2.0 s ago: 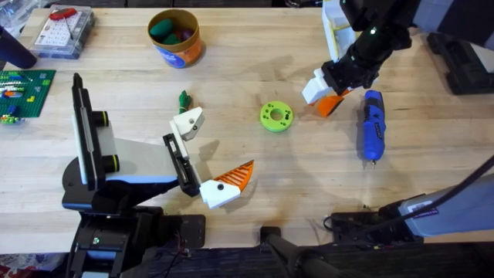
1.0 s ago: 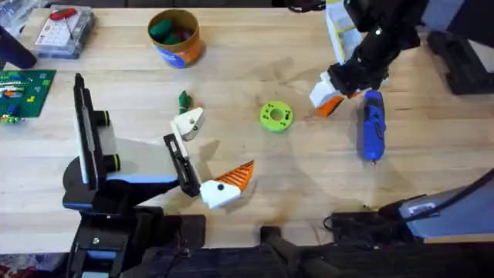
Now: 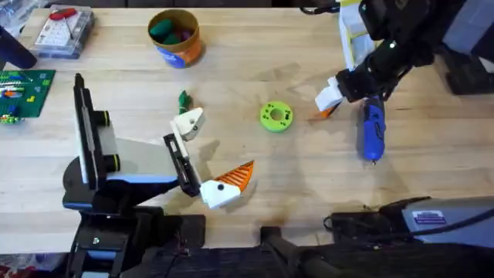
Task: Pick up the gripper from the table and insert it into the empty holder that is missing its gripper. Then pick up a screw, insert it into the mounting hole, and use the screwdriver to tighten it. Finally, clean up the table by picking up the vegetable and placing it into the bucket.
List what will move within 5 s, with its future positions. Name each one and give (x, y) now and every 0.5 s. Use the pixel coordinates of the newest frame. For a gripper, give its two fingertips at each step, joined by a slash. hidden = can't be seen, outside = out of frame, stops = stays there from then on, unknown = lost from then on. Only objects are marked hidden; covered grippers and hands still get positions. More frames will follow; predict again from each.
orange ribbed gripper finger: (328, 107) (329, 106) (331, 105) (334, 104) (332, 99) (309, 70) (272, 40) (256, 52) (255, 68) (252, 97) (251, 104)
robot's right gripper: (330, 109)/(357, 100) (327, 108)/(352, 100) (335, 105)/(343, 103) (339, 104)/(339, 104) (347, 95)/(347, 95) (324, 73)/(324, 73) (289, 39)/(289, 39) (274, 55)/(274, 55) (280, 70)/(280, 70) (277, 97)/(277, 97) (272, 103)/(272, 103)

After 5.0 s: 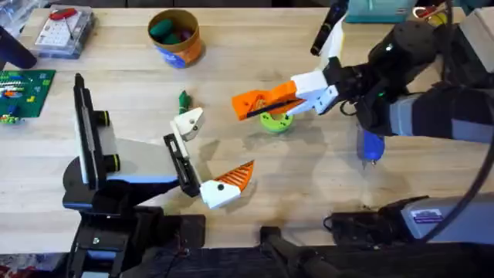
orange ribbed gripper finger: (251, 104) (235, 114) (226, 118) (221, 120) (220, 120) (220, 121) (219, 122) (217, 123) stops
robot's right gripper: (272, 103)/(272, 103) (258, 114)/(258, 114) (245, 116)/(245, 116) (243, 118)/(243, 118) (240, 118)/(240, 118) (239, 119)/(239, 119) (239, 119)/(239, 119) (238, 120)/(238, 120) stops

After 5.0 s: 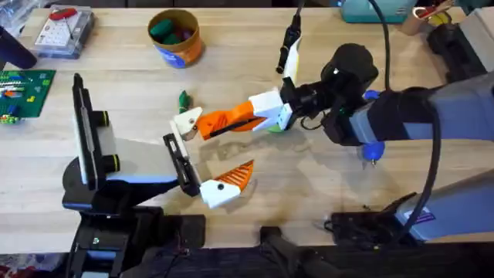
orange ribbed gripper finger: (214, 124) (211, 124) (207, 124) (206, 124) (205, 124) stops
robot's right gripper: (235, 122)/(235, 122) (231, 121)/(231, 121) (226, 124)/(226, 124) (225, 124)/(225, 124) (223, 123)/(223, 123) (218, 122)/(218, 122) stops

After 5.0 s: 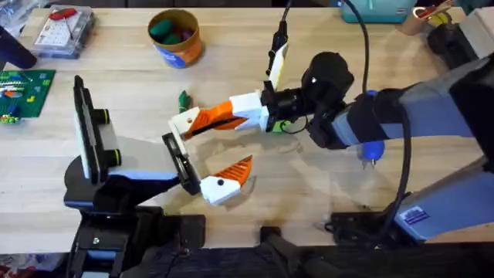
robot's right gripper: (217, 119)/(217, 119) (217, 119)/(217, 119) (217, 119)/(217, 119) (217, 119)/(217, 119) (213, 104)/(222, 127) (213, 103)/(222, 125) (229, 102)/(234, 123) (240, 86)/(243, 112) (242, 91)/(243, 112) (235, 103)/(236, 118) (230, 110)/(232, 121)

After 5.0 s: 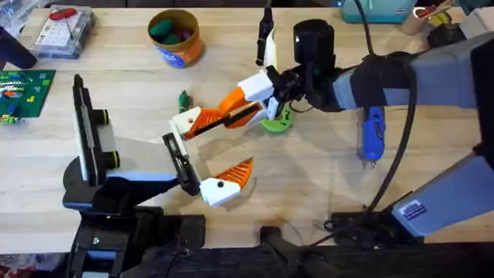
robot's right gripper: (228, 112)/(230, 122) (229, 118)/(229, 118) (229, 117)/(229, 117) (227, 117)/(227, 117) stops

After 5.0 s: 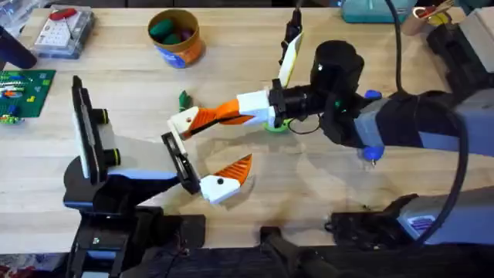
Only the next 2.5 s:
robot's right gripper: (224, 116)/(224, 116) (222, 115)/(222, 115) (221, 115)/(221, 115) (214, 108)/(225, 122) (230, 101)/(242, 118) (272, 76)/(291, 91)

